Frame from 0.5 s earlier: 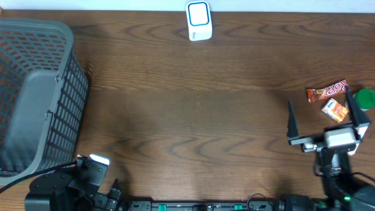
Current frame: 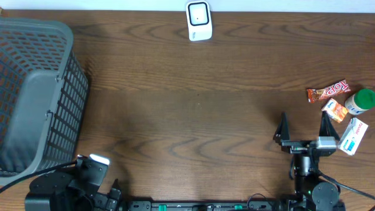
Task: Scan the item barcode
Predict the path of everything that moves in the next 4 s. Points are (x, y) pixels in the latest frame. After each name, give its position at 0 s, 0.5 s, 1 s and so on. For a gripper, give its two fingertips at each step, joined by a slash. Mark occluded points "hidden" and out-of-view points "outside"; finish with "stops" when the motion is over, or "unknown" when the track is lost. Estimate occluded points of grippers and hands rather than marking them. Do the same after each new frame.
robot's left gripper: (79, 167)/(114, 181) (79, 167)/(114, 181) (79, 167)/(114, 181) (82, 161)/(117, 176) (108, 114)/(142, 132) (114, 117)/(144, 125) (111, 117)/(141, 124) stops
robot's right gripper: (285, 111)/(322, 110) (280, 117)/(313, 120) stops

